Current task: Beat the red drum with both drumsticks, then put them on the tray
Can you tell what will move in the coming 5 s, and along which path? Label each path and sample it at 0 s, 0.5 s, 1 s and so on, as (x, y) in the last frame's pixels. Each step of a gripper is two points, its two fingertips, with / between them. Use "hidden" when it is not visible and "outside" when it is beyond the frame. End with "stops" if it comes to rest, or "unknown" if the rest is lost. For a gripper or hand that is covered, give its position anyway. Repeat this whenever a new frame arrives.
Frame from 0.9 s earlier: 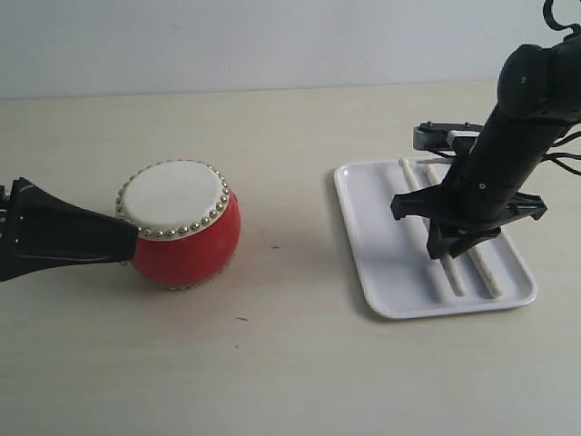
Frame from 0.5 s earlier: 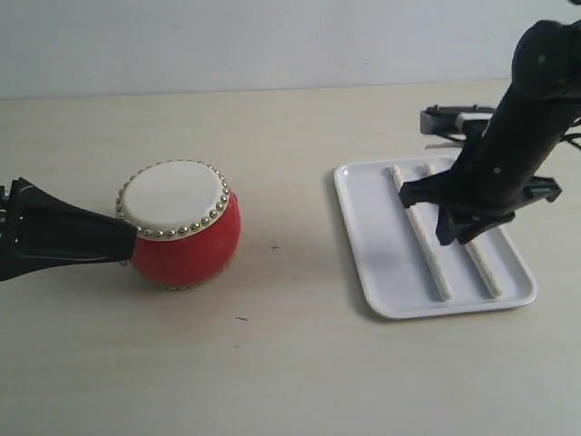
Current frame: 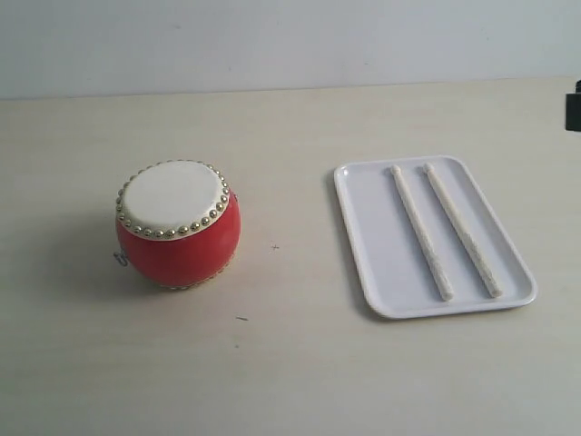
robot's right gripper: (576, 102)/(576, 102) outside outside outside outside outside outside outside outside outside outside

